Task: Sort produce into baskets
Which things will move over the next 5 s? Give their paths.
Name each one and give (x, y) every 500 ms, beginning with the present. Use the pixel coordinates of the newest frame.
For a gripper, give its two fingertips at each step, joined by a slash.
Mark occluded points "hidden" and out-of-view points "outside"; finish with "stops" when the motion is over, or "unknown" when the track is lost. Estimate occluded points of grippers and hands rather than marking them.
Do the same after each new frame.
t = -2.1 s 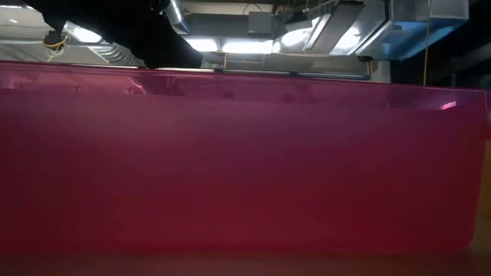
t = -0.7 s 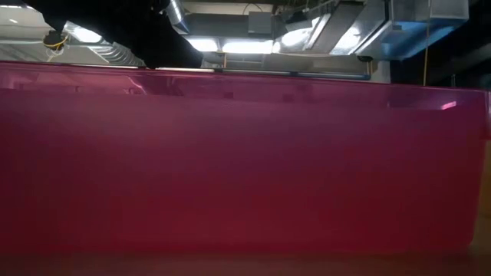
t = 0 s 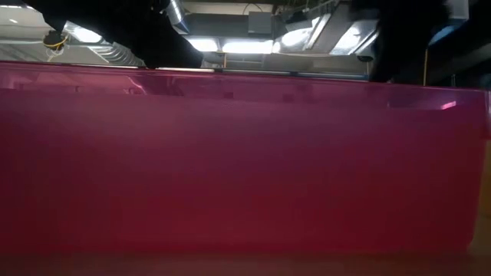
robot's right gripper: (373, 88)/(370, 90) (304, 100)/(311, 97) (276, 121)/(294, 120) (265, 141)/(285, 141) (262, 153)/(282, 156) (260, 162)/(280, 165) (264, 165)/(278, 167) (263, 156)/(271, 157) (261, 118)/(268, 121) (288, 99)/(293, 102) (314, 84)/(316, 89)

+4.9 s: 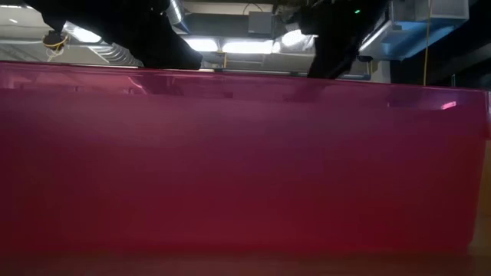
robot's left gripper: (201, 66)/(202, 60) (199, 68)/(201, 62) (200, 68)/(201, 62) (199, 69)/(201, 62) (200, 68)/(201, 62) (200, 68)/(201, 62) (199, 68)/(201, 62) (199, 69)/(201, 61) (199, 69)/(201, 62) (199, 68)/(201, 62) (206, 55)/(209, 52)
robot's right gripper: (305, 87)/(308, 91) (355, 58)/(353, 67) (428, 47)/(419, 59) outside outside outside outside outside outside (453, 54)/(427, 69) (409, 55)/(390, 69)

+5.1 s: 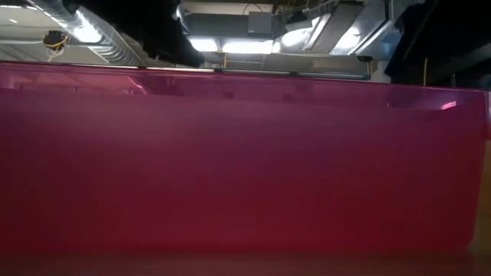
robot's left gripper: (201, 64)/(205, 61) (153, 101)/(164, 106) (116, 136)/(127, 143) (95, 157)/(103, 168) (95, 162)/(102, 173) (97, 168)/(102, 174) (110, 153)/(113, 157) (150, 124)/(153, 122) (193, 66)/(192, 56) (199, 54)/(192, 38) (192, 127)/(185, 117)

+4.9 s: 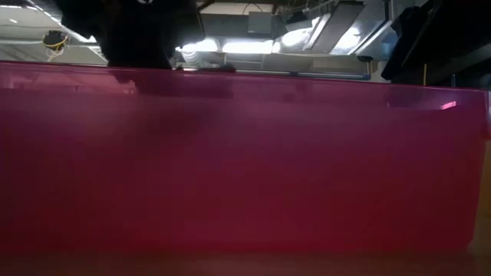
pink translucent bin: (230, 163) (211, 164) (213, 164) (211, 164) stops
robot's left gripper: (192, 116)/(185, 104) (207, 151)/(203, 147) (215, 155)/(217, 154) (206, 161)/(208, 161) (205, 153)/(205, 150) (205, 87)/(200, 78) (199, 104)/(193, 97) (203, 107)/(202, 103) (206, 107)/(207, 104) stops
robot's right gripper: (409, 67)/(388, 77) (408, 66)/(388, 76) (407, 64)/(387, 75) (407, 64)/(387, 75) (419, 62)/(395, 78) (395, 63)/(381, 77) (331, 96)/(335, 97) (351, 124)/(348, 115) (367, 134)/(362, 124) (373, 156)/(367, 148) (377, 171)/(372, 161)

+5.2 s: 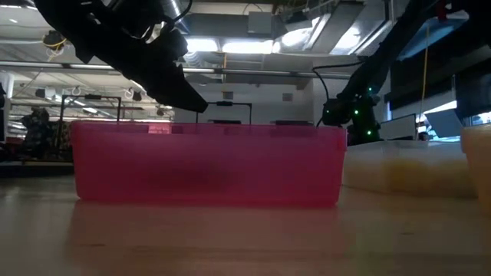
red chili pepper: hidden hidden hidden hidden (306, 116) (294, 100) (273, 75) (271, 90) (275, 114) (278, 134) (270, 143)
robot's left gripper: (205, 110)/(207, 107) (205, 110)/(207, 107) (205, 110)/(207, 107) (205, 109)/(207, 107) (205, 109)/(207, 107) (205, 108)/(207, 103) (203, 102)/(202, 93) (199, 98)/(197, 87) stops
robot's right gripper: (379, 175)/(373, 164) (376, 175)/(373, 170) (375, 172)/(374, 168) (353, 146)/(353, 142) (312, 120)/(312, 119) (294, 104)/(293, 105) (271, 69)/(270, 74) (263, 111)/(262, 115) (270, 133)/(270, 137) (277, 138)/(277, 142) (277, 138)/(276, 142)

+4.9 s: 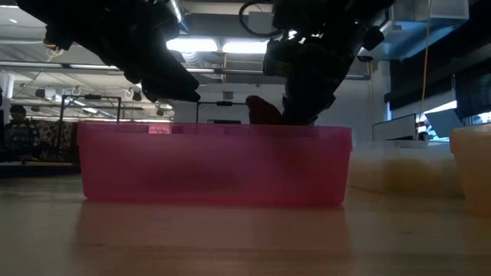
red chili pepper: (278, 134) (238, 179) (232, 180) (227, 181) (222, 181) stops
robot's left gripper: (199, 98)/(198, 88) (199, 98)/(198, 88) (199, 99)/(198, 88) (199, 99)/(197, 88) (200, 98)/(199, 90) (205, 98)/(208, 95) (212, 94)/(215, 92) (210, 98)/(214, 96) stops
robot's right gripper: (277, 138)/(277, 142) (277, 136)/(276, 143) (280, 106)/(278, 114) (294, 113)/(295, 110) (292, 138)/(295, 129) (287, 152)/(287, 142) (283, 144)/(286, 137) (275, 152)/(278, 146) (276, 166)/(278, 160) (280, 172)/(281, 166) (279, 167)/(281, 164)

